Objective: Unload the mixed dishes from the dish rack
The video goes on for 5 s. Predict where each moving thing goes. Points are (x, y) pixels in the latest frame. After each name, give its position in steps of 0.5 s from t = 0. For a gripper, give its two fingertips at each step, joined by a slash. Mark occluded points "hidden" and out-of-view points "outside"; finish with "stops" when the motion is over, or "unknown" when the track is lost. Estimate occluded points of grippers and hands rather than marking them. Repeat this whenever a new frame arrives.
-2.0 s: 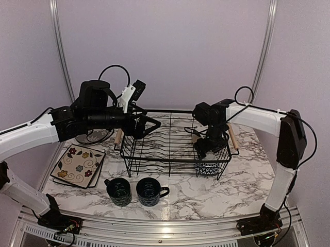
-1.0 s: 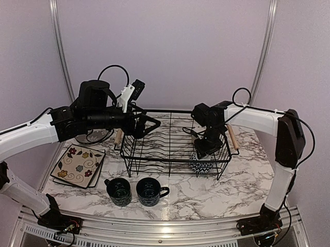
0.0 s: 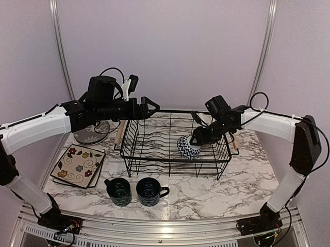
blue and red patterned bowl: (189, 147) (181, 131) (175, 125) (174, 122) (172, 128) (192, 124) hidden hidden hidden hidden (193, 193)
robot's left gripper: (143, 110)/(159, 108) (160, 125)/(171, 115) (172, 122)/(177, 111) (174, 116)/(174, 114) (171, 121)/(171, 121) (197, 135)/(198, 136) (197, 181)/(197, 182) (195, 196)/(195, 197) (194, 201)/(194, 202) (192, 204)/(192, 205) (193, 196)/(193, 207)
robot's right gripper: (191, 143)/(198, 142) (186, 127)/(192, 128) (182, 120)/(187, 122) (181, 118)/(185, 120) (183, 114)/(193, 116) (204, 99)/(218, 101) (210, 98)/(223, 101) (210, 100)/(224, 103) (210, 101)/(223, 104) stops

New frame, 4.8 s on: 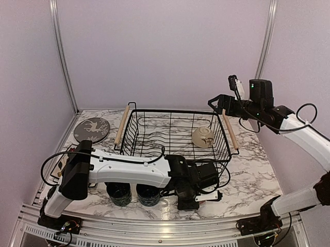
robot's left gripper: (192, 200)/(192, 208) (197, 183)/(199, 196) (177, 125)/(187, 144) (137, 99)/(158, 109) (124, 98)/(146, 101) (111, 102)/(132, 98) (108, 106)/(127, 100) (108, 109)/(127, 103) (110, 110)/(129, 103) (112, 111)/(130, 104) (109, 111)/(127, 104)
robot's right gripper: (209, 103)/(222, 105) (208, 104)/(221, 106) (192, 112)/(208, 111) (189, 132)/(206, 129) (189, 134)/(204, 132) (189, 136)/(204, 133) (188, 138)/(202, 136) (189, 143)/(203, 141) (193, 153)/(208, 150) (191, 133)/(207, 129) (188, 139)/(203, 134)

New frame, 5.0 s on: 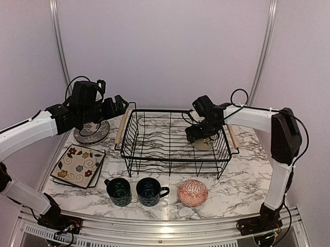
beige bowl with white interior: (203, 139) (202, 139) (202, 138) (202, 139) (202, 140) (205, 144) (208, 148) stops
robot's right gripper: (187, 140)/(203, 135) (186, 152)/(200, 149) (187, 133)/(204, 129) (188, 138)/(204, 134) (187, 142)/(201, 138) (187, 152)/(202, 148) (190, 163)/(204, 160) (192, 149)/(208, 147) (195, 146)/(208, 140) (201, 142)/(213, 134) (204, 143)/(213, 137)

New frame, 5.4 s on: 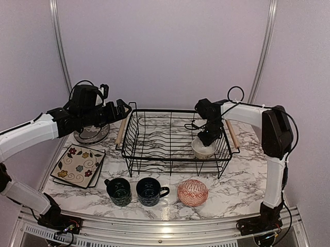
beige bowl with white interior: (204, 147) (197, 139) (197, 130) (199, 136) (192, 158) (190, 181) (194, 187) (195, 188) (195, 188) (194, 189) (193, 190)
robot's left gripper: (114, 116)/(131, 109) (115, 116)/(132, 109) (115, 116)/(132, 109) (118, 117)/(134, 110) (113, 115)/(129, 108) (103, 117)/(118, 111) (100, 119)/(115, 113) (101, 120)/(116, 113) (103, 121)/(117, 115) (102, 120)/(116, 115) (100, 119)/(114, 114)
robot's right gripper: (204, 146)/(209, 142) (204, 137)/(205, 136) (206, 126)/(207, 125) (207, 136)/(208, 136) (202, 157)/(203, 157) (202, 181)/(203, 181) (208, 189)/(209, 189) (207, 189)/(208, 189) (207, 191)/(208, 191) (206, 192)/(208, 193) (203, 192)/(207, 194)

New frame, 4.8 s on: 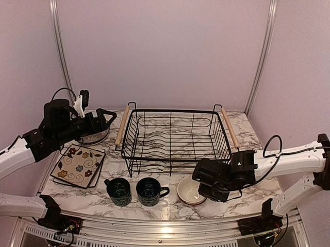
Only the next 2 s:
robot's left gripper: (101, 120)/(115, 115) (100, 120)/(114, 114) (99, 121)/(113, 116) (90, 105)/(106, 97) (48, 72)/(62, 59)
robot's right gripper: (204, 193)/(206, 194) (199, 187)/(209, 192) (200, 173)/(216, 178) (213, 105)/(235, 111) (238, 56)/(262, 61)

